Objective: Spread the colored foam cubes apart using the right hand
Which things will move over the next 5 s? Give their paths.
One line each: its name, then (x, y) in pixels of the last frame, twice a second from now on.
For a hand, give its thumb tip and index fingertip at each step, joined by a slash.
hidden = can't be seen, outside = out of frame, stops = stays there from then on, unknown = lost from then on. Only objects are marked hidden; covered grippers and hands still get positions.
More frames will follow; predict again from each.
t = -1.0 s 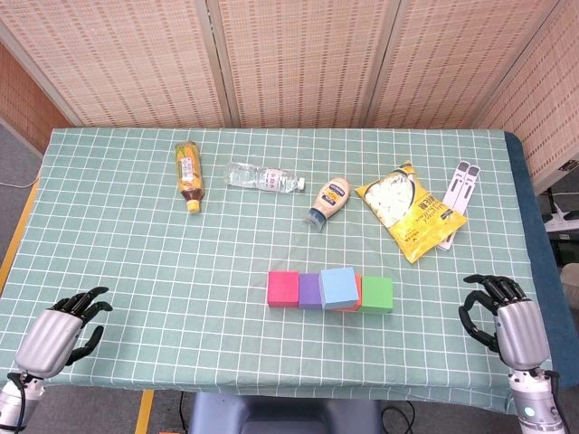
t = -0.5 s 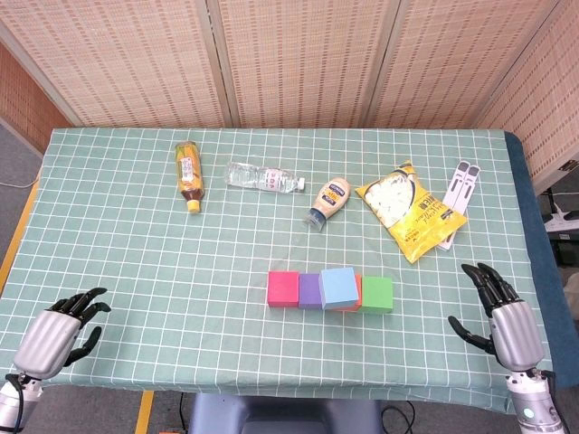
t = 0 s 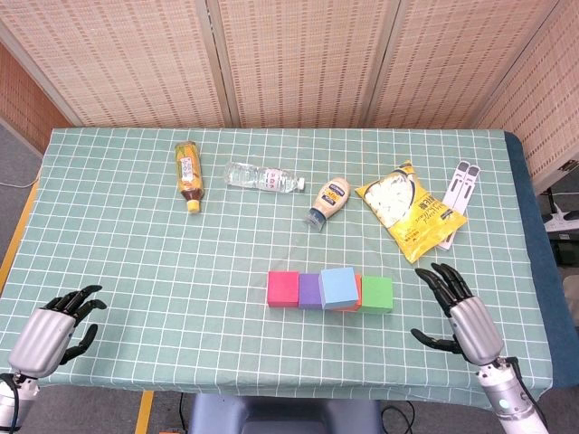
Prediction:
light blue foam cube: (338, 288) (338, 288) (338, 288) (346, 286) (388, 284) (425, 281) (404, 268) (408, 267) (408, 267) (419, 273) (421, 275)
green foam cube: (375, 295) (375, 295) (375, 295) (375, 295) (375, 295) (375, 295) (375, 295) (375, 295) (381, 294) (422, 313) (459, 333)
right robot hand: (412, 331)/(415, 269) (349, 319)/(335, 262) (318, 312)/(302, 259) (322, 300)/(317, 266) (362, 290)/(370, 277) (408, 301)/(412, 277) (409, 321)/(400, 267) (364, 316)/(353, 266) (365, 308)/(360, 271) (408, 326)/(405, 290) (442, 346)/(439, 310)

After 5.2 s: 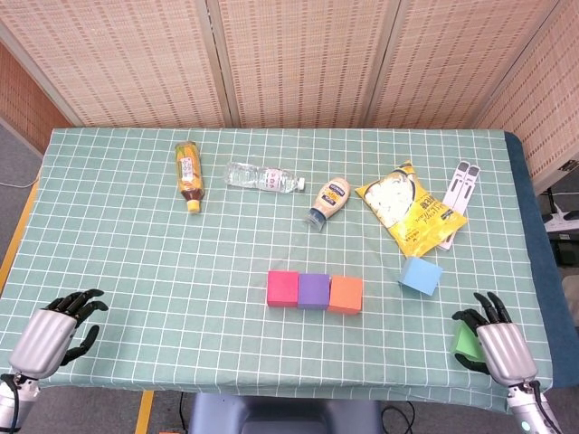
green foam cube: (473, 341) (457, 334) stops
orange foam cube: (346, 295) (346, 295) (346, 295) (346, 295) (352, 292) (371, 278) (361, 266) (355, 263) stops
purple foam cube: (314, 291) (314, 291) (314, 291) (314, 291) (313, 292) (313, 292) (313, 292) (313, 292) (313, 292) (317, 293) (337, 301)
right robot hand: (455, 354)/(452, 317) (419, 342)/(411, 289) (369, 333)/(355, 282) (351, 324)/(335, 276) (350, 312)/(339, 273) (366, 294)/(362, 260) (364, 295)/(359, 247) (340, 313)/(327, 260) (320, 318)/(303, 268) (316, 314)/(302, 272) (336, 320)/(325, 284)

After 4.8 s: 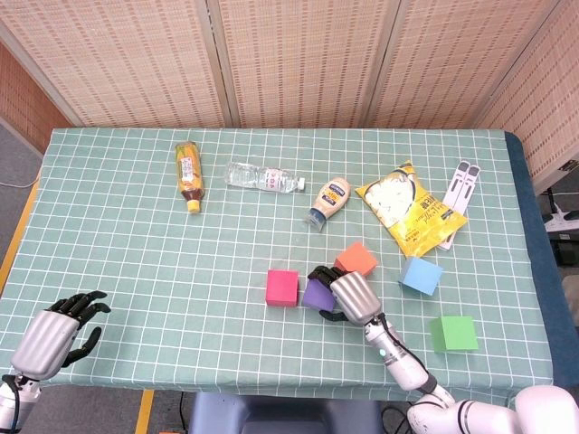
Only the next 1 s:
purple foam cube: (320, 294) (361, 313) (354, 317)
right robot hand: (319, 312)/(308, 277) (361, 331)/(350, 294) (367, 344)/(350, 291)

